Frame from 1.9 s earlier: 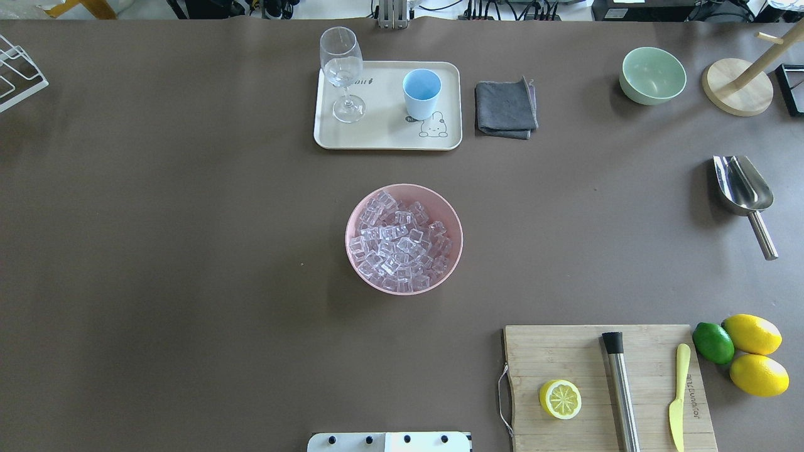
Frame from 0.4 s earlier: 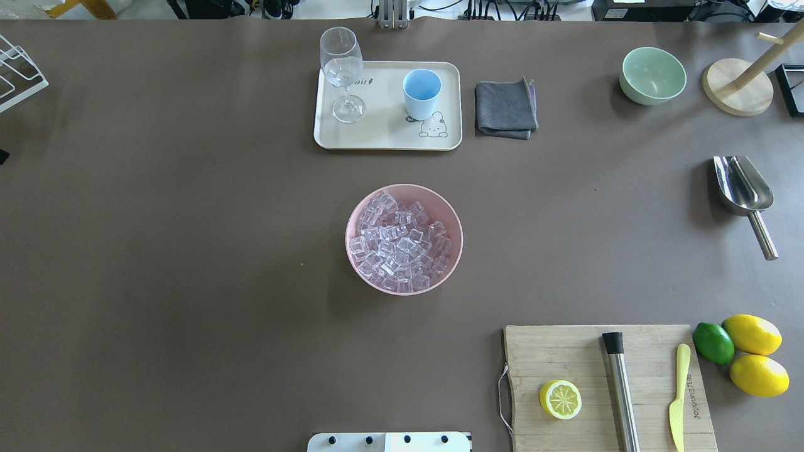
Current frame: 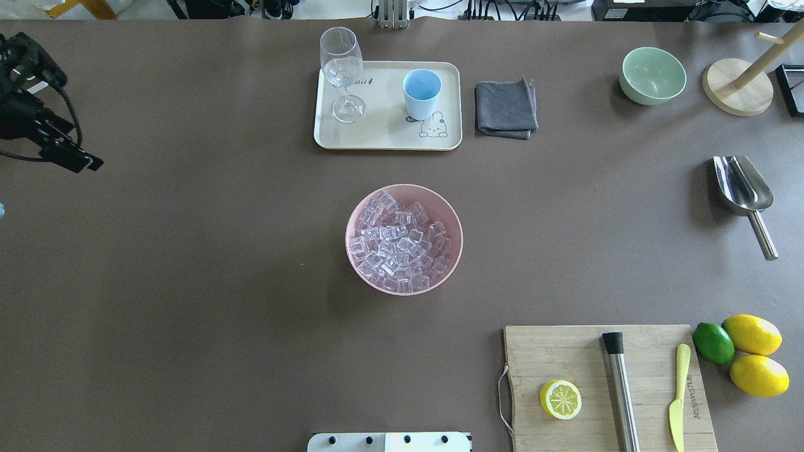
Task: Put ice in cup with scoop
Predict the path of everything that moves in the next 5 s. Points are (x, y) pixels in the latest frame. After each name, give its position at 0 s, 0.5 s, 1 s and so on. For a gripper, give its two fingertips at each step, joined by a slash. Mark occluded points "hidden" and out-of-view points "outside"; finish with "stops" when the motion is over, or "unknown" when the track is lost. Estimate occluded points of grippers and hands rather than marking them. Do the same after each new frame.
metal ice scoop: (746, 196) (746, 196) (746, 196) (746, 196) (746, 196) (746, 196) (746, 196) (746, 196) (746, 195) (740, 184) (734, 168)
robot's left gripper: (49, 130)/(77, 161) (172, 155)/(186, 197) (218, 185)/(223, 231) (252, 200)/(253, 248) (285, 211)/(281, 260) (313, 217)/(304, 264) (329, 213)/(320, 258) (329, 209)/(321, 252) (335, 210)/(329, 254) (339, 216)/(333, 260) (340, 217)/(335, 262)
robot's right gripper: outside outside outside (789, 208)/outside (756, 223)/(802, 231) (747, 233)/(787, 240) (744, 239)/(774, 243) (744, 241)/(768, 244) (751, 245)/(761, 246) (751, 237)/(762, 236) (755, 199)/(765, 194)

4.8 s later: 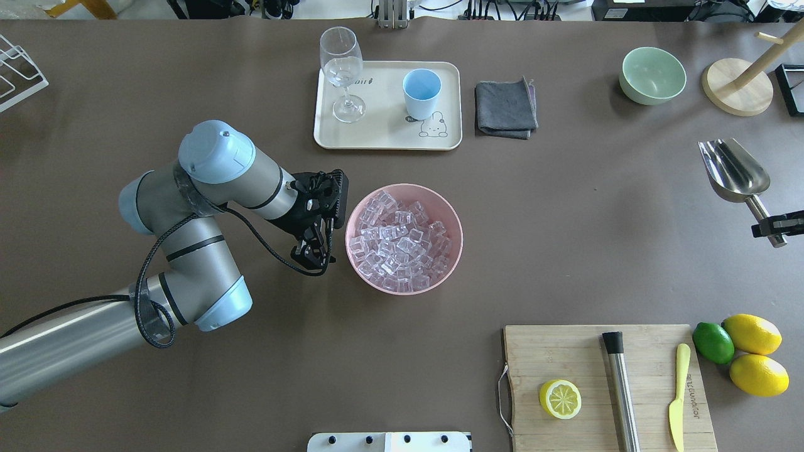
metal ice scoop: (740, 182) (726, 150) (689, 139) (620, 164) (567, 188) (548, 194) (509, 205) (484, 214) (476, 219) (460, 222) (445, 222)
robot's right gripper: (755, 219)/(766, 216) (761, 185)/(770, 178) (765, 179)/(771, 169) (702, 186)/(705, 173) (643, 206)/(645, 193) (605, 207)/(607, 193) (555, 213)/(556, 200) (534, 218)/(535, 205) (533, 230)/(534, 216) (518, 235)/(518, 222) (499, 227)/(500, 214)

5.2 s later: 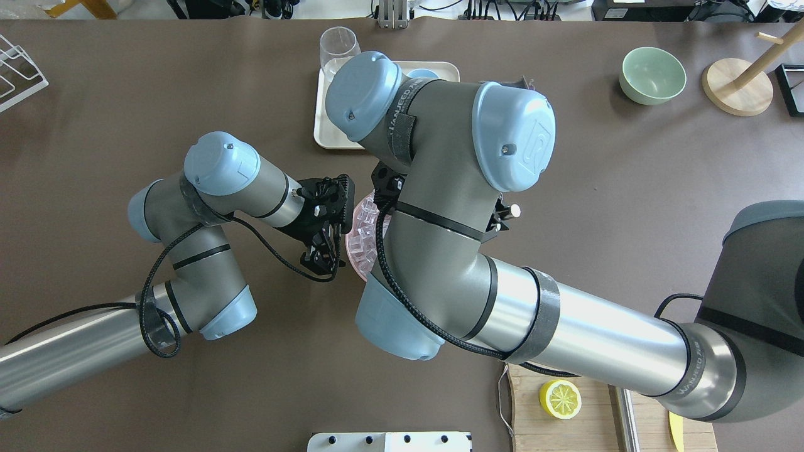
metal ice scoop: (441, 222) (439, 223) (442, 229) (436, 226) (430, 222) (425, 207) (428, 207) (430, 210) (430, 214) (436, 213) (446, 188)
pink bowl of ice cubes: (404, 240) (404, 239) (404, 234) (404, 229) (403, 224) stops
clear ice cube: hidden hidden (378, 193) (375, 188) (373, 183) (365, 159) stops
robot's right gripper: (492, 224)/(493, 212) (495, 226)/(496, 213) (502, 231)/(504, 219) (494, 229)/(495, 218) (485, 227)/(487, 215) (485, 227)/(488, 216) (488, 233)/(491, 221) (485, 239)/(489, 228) (485, 248)/(489, 237) (490, 251)/(495, 241) (496, 230)/(502, 221)

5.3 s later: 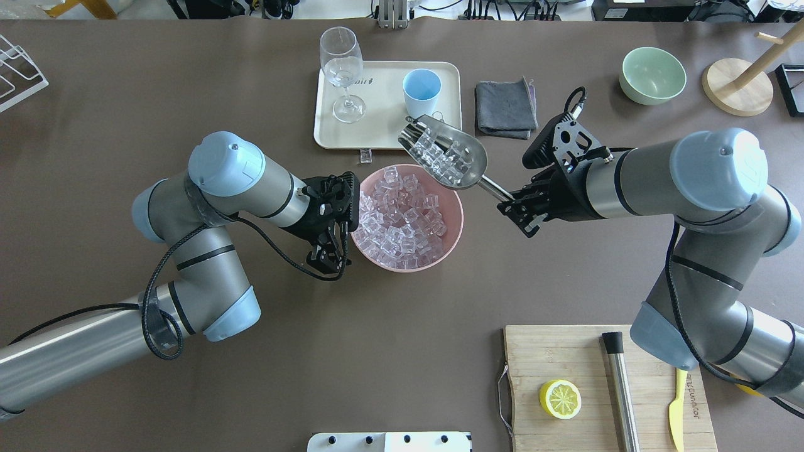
metal ice scoop: (452, 158) (468, 119) (476, 100) (476, 98) (474, 95) (472, 92) (471, 91) (471, 91) (471, 89) (471, 84) (520, 94)
robot's left gripper: (351, 218)/(349, 262) (331, 214)/(328, 260) (292, 207)/(291, 255) (246, 193)/(250, 240) (199, 175)/(217, 217) (58, 122)/(96, 150) outside outside outside outside outside
robot's right gripper: (501, 207)/(507, 198) (513, 165)/(520, 158) (515, 142)/(523, 135) (516, 140)/(523, 133) (521, 133)/(529, 126) (515, 125)/(523, 118) (513, 119)/(521, 112) (512, 117)/(520, 110) (514, 115)/(522, 107) (515, 106)/(523, 98) (565, 126)/(573, 119)

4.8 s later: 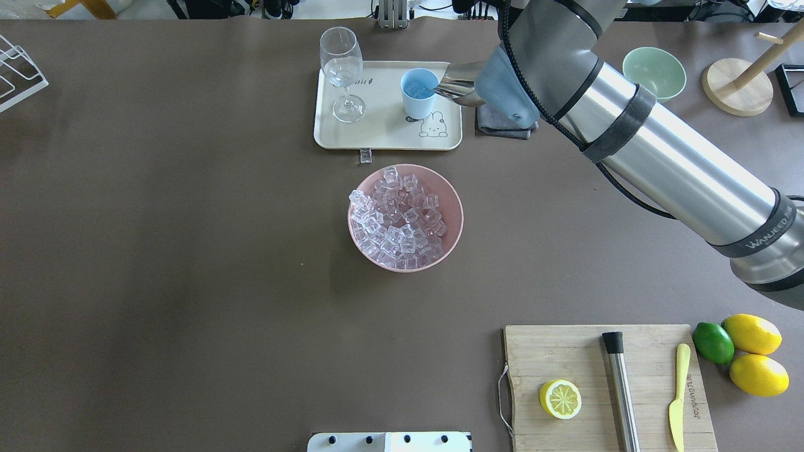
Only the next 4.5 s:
metal ice scoop: (471, 80) (580, 110) (720, 151) (755, 163) (775, 171) (759, 188) (752, 193) stops
robot's right gripper: (531, 111)/(539, 103) (627, 149)/(636, 144) (755, 193)/(767, 190) (783, 214)/(794, 215) (784, 221)/(796, 222) (766, 232)/(777, 232) (760, 240)/(770, 240) (749, 243)/(780, 244) (766, 246)/outside outside

